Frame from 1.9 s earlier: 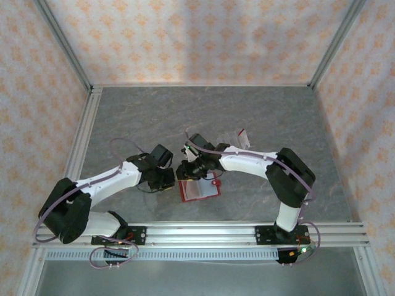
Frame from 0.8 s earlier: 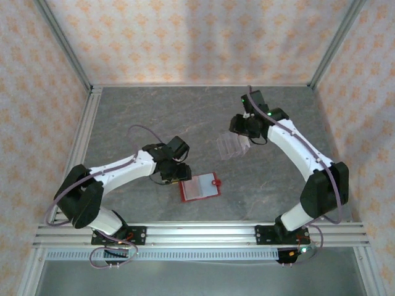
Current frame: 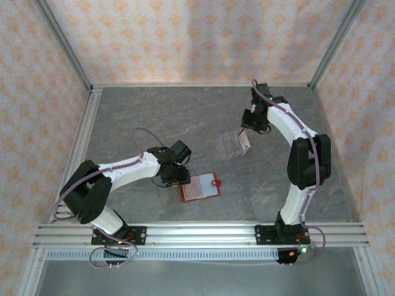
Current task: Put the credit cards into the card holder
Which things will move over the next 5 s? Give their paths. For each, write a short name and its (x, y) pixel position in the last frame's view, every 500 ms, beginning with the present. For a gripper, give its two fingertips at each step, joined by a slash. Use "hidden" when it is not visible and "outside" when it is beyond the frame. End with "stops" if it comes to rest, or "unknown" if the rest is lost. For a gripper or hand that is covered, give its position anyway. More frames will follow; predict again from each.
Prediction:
red credit card: (244, 139) (244, 139) (244, 139) (244, 139) (243, 139) (243, 139) (245, 138) (247, 137) (250, 136) (239, 143) (222, 160)
robot's right gripper: (245, 126)/(249, 128) (242, 128)/(245, 129) (242, 128)/(244, 128) (241, 127)/(243, 128) (241, 127)/(242, 128) (241, 127)/(242, 127) (246, 128)/(246, 128) (250, 125)/(250, 125) (253, 124)/(253, 124) (242, 126)/(242, 126) (216, 158)/(217, 158)

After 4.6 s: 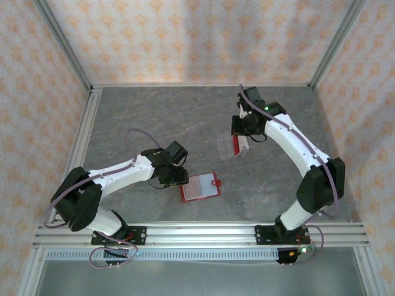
red credit card: (236, 145) (218, 164) (201, 183) stops
robot's left gripper: (176, 183)/(185, 182) (175, 185)/(184, 184) (174, 186)/(184, 185) (174, 186)/(184, 185) (174, 186)/(184, 185) (174, 186)/(184, 185) (175, 186)/(184, 185) (175, 186)/(184, 185) (175, 186)/(184, 185) (180, 188)/(189, 187) (183, 188)/(191, 187)
robot's right gripper: (237, 130)/(238, 130) (211, 164)/(211, 163) (201, 168)/(201, 168) (201, 170)/(201, 170) (199, 171)/(199, 171) (198, 174)/(201, 174) (201, 180)/(204, 180) (202, 182)/(204, 182) (203, 183)/(204, 183) (204, 183)/(205, 183) (205, 179)/(205, 179)

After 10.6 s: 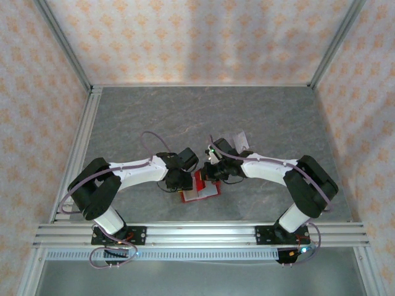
robot's right gripper: (202, 177)/(202, 177) (201, 177)/(201, 177) (199, 177)/(199, 177) (201, 177)/(201, 177) (201, 176)/(201, 176) (199, 175)/(199, 175) (201, 181)/(201, 181) (201, 184)/(201, 184) stops

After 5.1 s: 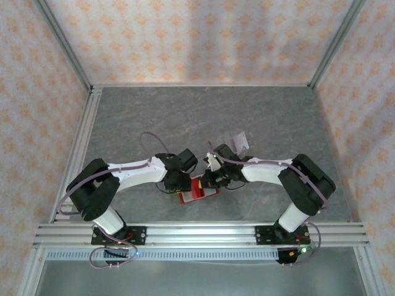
robot's left gripper: (180, 190)/(187, 189) (180, 190)/(187, 189) (179, 190)/(185, 189) (174, 190)/(175, 190) (176, 193)/(176, 193) stops
robot's right gripper: (201, 187)/(201, 187) (199, 187)/(199, 187) (197, 188)/(198, 188) (197, 189)/(197, 189) (197, 189)/(197, 189) (193, 189)/(194, 189) (193, 190)/(197, 190) (194, 190)/(200, 190) (196, 188)/(201, 189) (198, 190)/(200, 190) (195, 191)/(196, 191)

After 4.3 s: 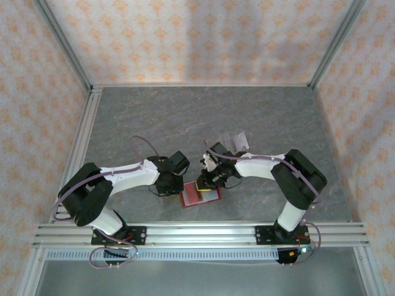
red credit card: (193, 193) (192, 193) (192, 194) (195, 192) (199, 191) (204, 189) (208, 187) stops
red card holder with clear sleeves: (201, 192) (200, 193) (199, 193) (203, 192) (207, 191) (212, 191) stops
robot's left gripper: (176, 193)/(176, 193) (177, 193)/(177, 193) (177, 193)/(177, 193) (178, 192)/(178, 192) (180, 192)/(180, 192) (196, 180)/(196, 180) (198, 179)/(198, 179) (201, 185)/(201, 185) (196, 190)/(197, 190) stops
robot's right gripper: (198, 189)/(200, 189) (196, 191)/(197, 191) (195, 188)/(197, 188) (205, 181)/(208, 181) (212, 180)/(214, 180) (216, 175)/(220, 174) (220, 181)/(226, 180) (224, 185)/(230, 184) (224, 186)/(229, 185) (224, 185)/(224, 185) (215, 180)/(215, 180)

